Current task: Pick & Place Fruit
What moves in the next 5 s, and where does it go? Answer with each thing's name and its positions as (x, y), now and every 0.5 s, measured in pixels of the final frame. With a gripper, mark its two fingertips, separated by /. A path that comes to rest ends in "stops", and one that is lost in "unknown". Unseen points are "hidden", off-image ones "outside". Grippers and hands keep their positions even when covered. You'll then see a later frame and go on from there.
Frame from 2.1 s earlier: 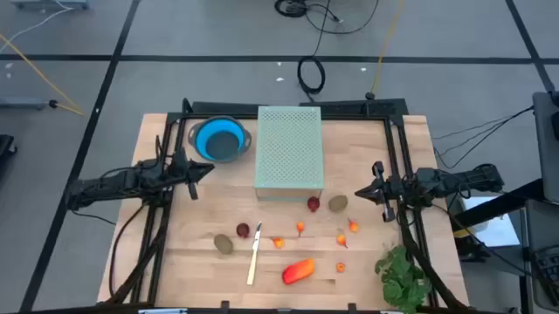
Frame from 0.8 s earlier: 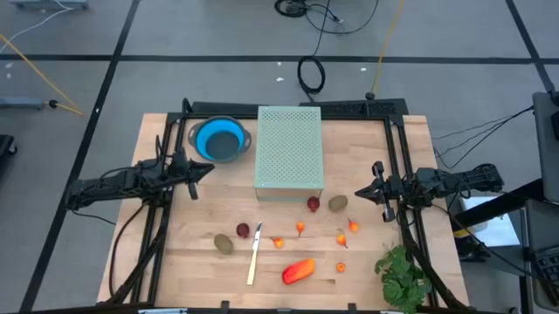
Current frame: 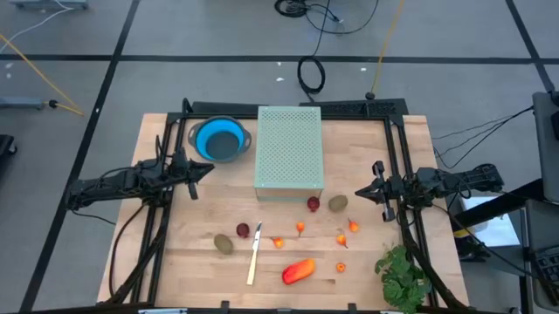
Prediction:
robot's left gripper: (214, 166)/(215, 167) (214, 166)/(215, 167) (214, 165)/(214, 166) (214, 163)/(214, 164) (201, 145)/(201, 145) (217, 138)/(217, 138) (226, 130)/(227, 130) (221, 121)/(222, 121) (215, 116)/(216, 117) (207, 112)/(208, 112) (216, 108)/(216, 108)

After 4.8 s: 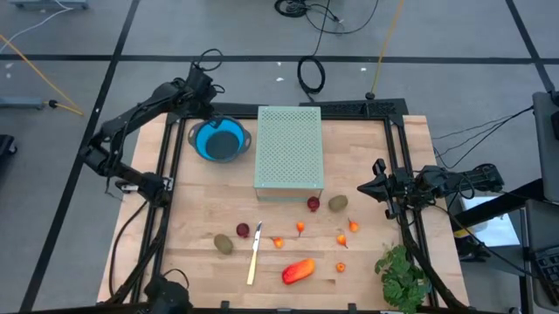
robot's left gripper: (210, 111)/(210, 111) (217, 108)/(218, 109) (214, 106)/(223, 115) (216, 114)/(224, 125) (215, 119)/(222, 130) (212, 114)/(220, 125) (210, 119)/(218, 129) (214, 125)/(216, 128) (212, 128)/(212, 129) (207, 128)/(207, 128) (196, 117)/(196, 117)

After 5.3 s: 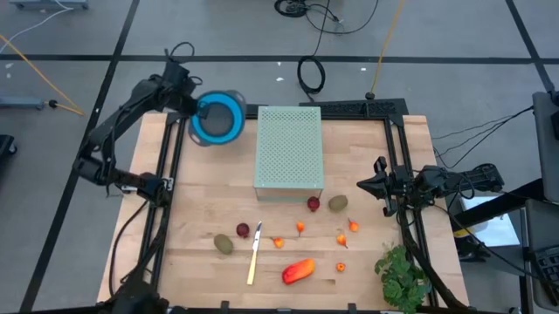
blue and gray colander: (218, 118) (219, 84) (229, 69) (240, 58) (248, 66) (266, 70) (281, 69) (287, 88) (287, 112) (286, 120) (286, 117)
robot's left gripper: (197, 109)/(197, 109) (197, 87)/(197, 87) (208, 66)/(208, 66) (223, 72)/(223, 72) (231, 79)/(231, 79) (249, 88)/(249, 88) (260, 74)/(260, 73) (265, 91)/(266, 91) (265, 109)/(265, 108) stops

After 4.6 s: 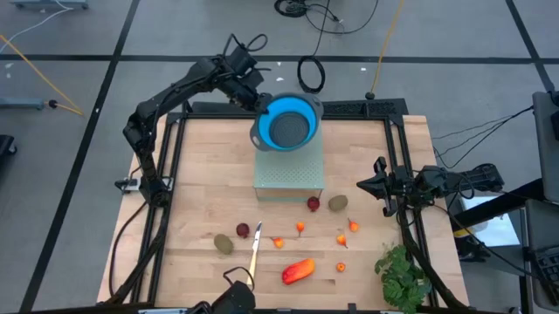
robot's left gripper: (267, 113)/(267, 113) (266, 109)/(266, 109) (270, 113)/(270, 113) (269, 112)/(269, 112) (269, 112)/(269, 112) (267, 113)/(267, 113) (267, 113)/(269, 113) (265, 111)/(268, 111) (267, 98)/(270, 98) (262, 93)/(266, 93) (235, 91)/(239, 93)

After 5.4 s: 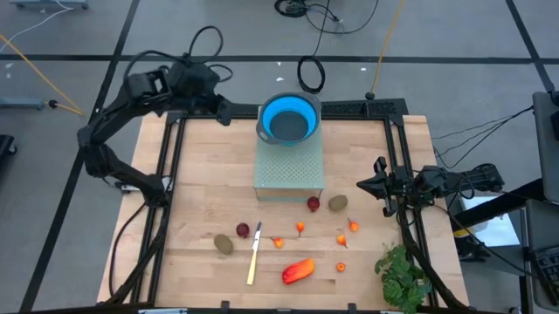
robot's left gripper: (229, 102)/(232, 104) (231, 110)/(232, 110) (230, 119)/(231, 119) (241, 143)/(241, 143) (241, 162)/(241, 162) (234, 175)/(234, 176) (231, 183)/(231, 184) (226, 184)/(226, 185) (224, 190)/(224, 190) stops
robot's right gripper: (357, 184)/(357, 184) (357, 184)/(357, 184) (357, 184)/(357, 184) (353, 189)/(353, 188) (349, 193)/(349, 193) (341, 200)/(341, 200) (328, 216)/(328, 216) (314, 238)/(314, 238) (300, 261)/(300, 261) (294, 277)/(294, 277) (296, 277)/(295, 274)

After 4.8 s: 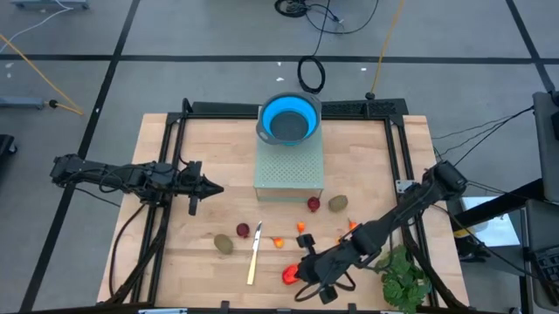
robot's right gripper: (295, 277)/(295, 276) (297, 279)/(293, 270) (299, 285)/(293, 268) (301, 285)/(295, 263) (300, 285)/(296, 263) (300, 285)/(296, 263) (301, 287)/(295, 260) (301, 287)/(295, 260) (301, 278)/(295, 252) stops

